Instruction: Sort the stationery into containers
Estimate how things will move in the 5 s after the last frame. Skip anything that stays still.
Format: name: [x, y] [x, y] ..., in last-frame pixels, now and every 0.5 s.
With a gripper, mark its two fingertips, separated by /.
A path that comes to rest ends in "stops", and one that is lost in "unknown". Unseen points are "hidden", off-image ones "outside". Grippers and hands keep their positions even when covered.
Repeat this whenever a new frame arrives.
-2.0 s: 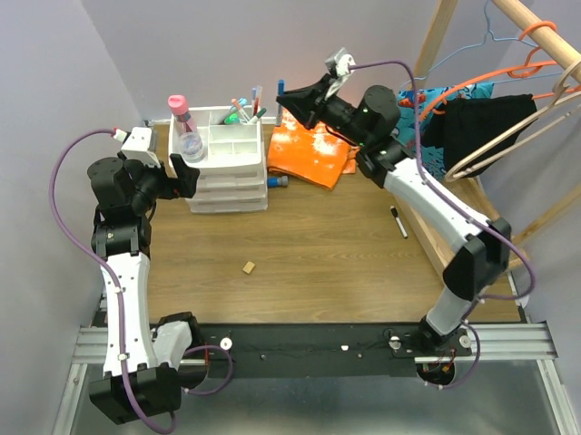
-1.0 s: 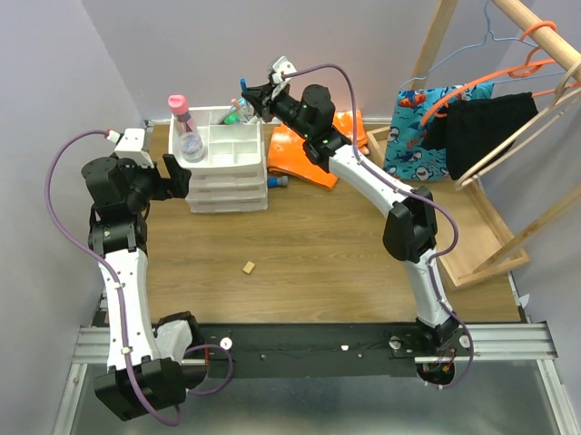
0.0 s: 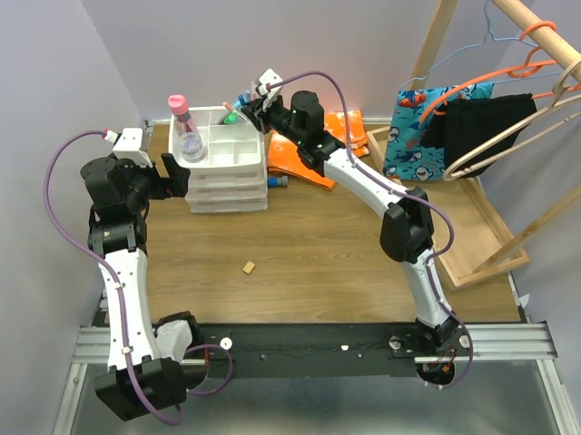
white marker with black cap: hidden [399, 222] [399, 222] [399, 222] [399, 222] [398, 222] [394, 224] [360, 209] [314, 153] [266, 92] [240, 102]
robot's left gripper: [155, 168]/[188, 169] [156, 167]/[189, 168] [166, 164]/[198, 167] [169, 163]/[202, 168] [170, 165]/[202, 170] [169, 166]/[201, 170] [166, 166]/[199, 170] [167, 167]/[199, 170] [163, 161]/[197, 166] [159, 162]/[193, 166] [156, 164]/[191, 169]
robot's right gripper: [241, 109]/[245, 105] [250, 94]/[259, 86] [328, 168]/[339, 161] [378, 209]/[389, 206] [384, 210]/[394, 206] [388, 212]/[400, 208] [384, 210]/[386, 209] [350, 193]/[351, 193] [305, 131]/[306, 131] [267, 64]/[267, 64] [239, 79]/[239, 79]

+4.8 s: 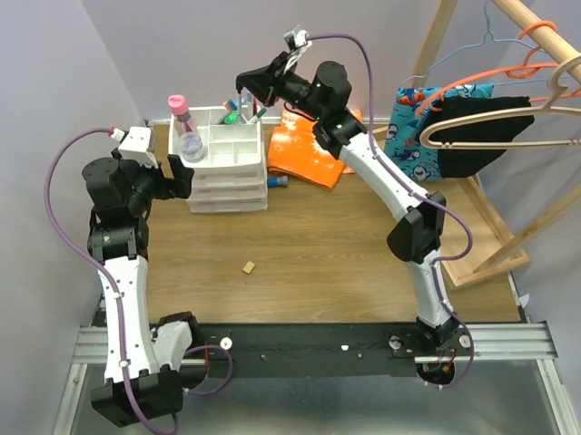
white marker with black cap: [240, 103] [241, 100] [244, 109] [236, 114] stops
robot's left gripper: [157, 164]/[192, 168] [155, 165]/[189, 169] [149, 166]/[184, 169] [148, 166]/[183, 169] [146, 165]/[181, 169] [135, 176]/[173, 180] [136, 177]/[175, 181] [138, 180]/[177, 182] [139, 181]/[177, 183] [142, 180]/[180, 183] [145, 180]/[183, 183]
robot's right gripper: [240, 76]/[240, 76] [239, 74]/[239, 74] [240, 89]/[240, 89] [242, 107]/[244, 105] [259, 109]/[268, 98] [267, 248]/[264, 232] [258, 276]/[250, 265] [250, 271]/[243, 260] [256, 274]/[249, 266] [255, 273]/[250, 264] [263, 282]/[256, 266]

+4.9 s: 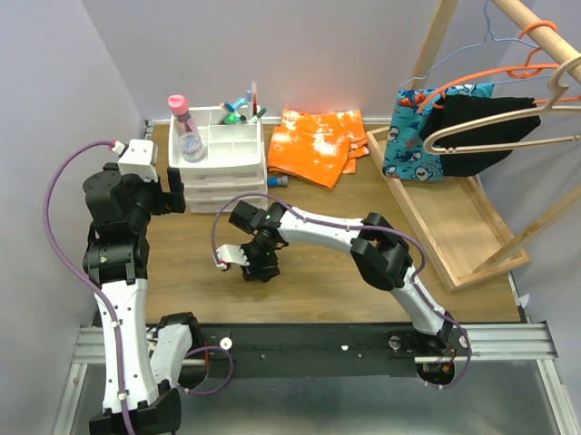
small tan eraser: hidden [250, 273] hidden hidden hidden hidden hidden [252, 158] stops
robot's right gripper: [264, 282]/[256, 266] [248, 276]/[241, 259] [252, 284]/[244, 269] [248, 271]/[244, 262] [228, 186]/[228, 173] [236, 158]/[239, 147] [236, 157]/[240, 141] [244, 161]/[251, 141] [301, 185]/[302, 169] [284, 187]/[284, 173] [276, 186]/[276, 173]

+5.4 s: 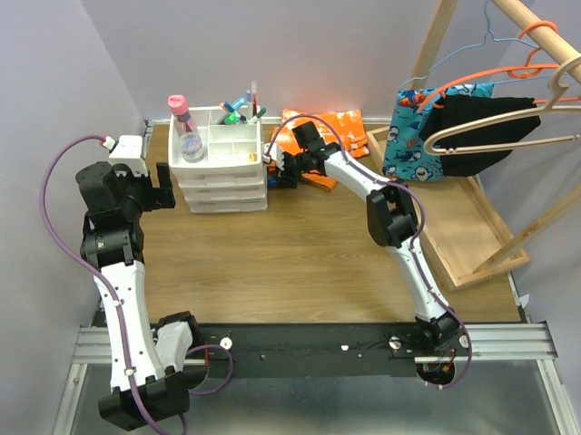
blue and grey glue stick: [277, 181] [281, 187] [288, 197] [272, 190] [256, 183] [240, 176] [232, 174] [230, 177] [226, 180] [222, 176] [215, 180]
robot's left gripper: [133, 182]/[170, 182] [133, 183]/[170, 183] [132, 183]/[169, 183] [151, 179]/[186, 183] [217, 187]/[217, 187] [220, 182]/[220, 182] [220, 180]/[220, 180] [218, 176]/[218, 176] [204, 163]/[204, 163] [201, 176]/[201, 176] [203, 169]/[203, 169]
robot's right gripper: [275, 187]/[275, 175] [277, 188]/[277, 178] [288, 201]/[288, 193] [289, 204]/[291, 197] [266, 161]/[269, 153] [238, 180]/[240, 171] [229, 184]/[231, 174] [230, 186]/[232, 176] [224, 191]/[225, 181] [223, 186]/[225, 176] [214, 187]/[215, 177]

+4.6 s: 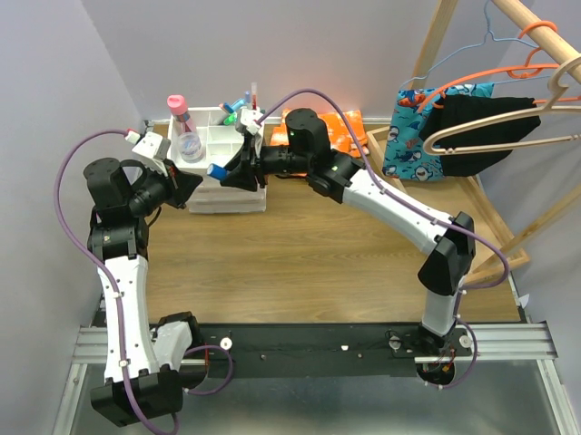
blue and grey glue stick: [221, 174] [213, 183] [208, 180] [206, 177] [202, 172] [196, 171] [191, 169] [202, 161] [220, 143] [215, 143] [218, 150]
robot's left gripper: [202, 176]/[202, 176] [203, 166]/[203, 166] [203, 162]/[203, 162] [184, 154]/[184, 154] [191, 163]/[191, 163] [192, 161]/[192, 161] [189, 158]/[189, 158] [169, 162]/[169, 162] [172, 170]/[172, 170] stops
robot's right gripper: [221, 182]/[222, 172] [211, 191]/[213, 181] [204, 189]/[206, 179] [205, 185]/[207, 176] [200, 181]/[202, 172] [192, 183]/[193, 173] [186, 180]/[188, 171] [203, 165]/[207, 157] [214, 150]/[218, 143] [210, 149]/[215, 142] [209, 150]/[216, 140]

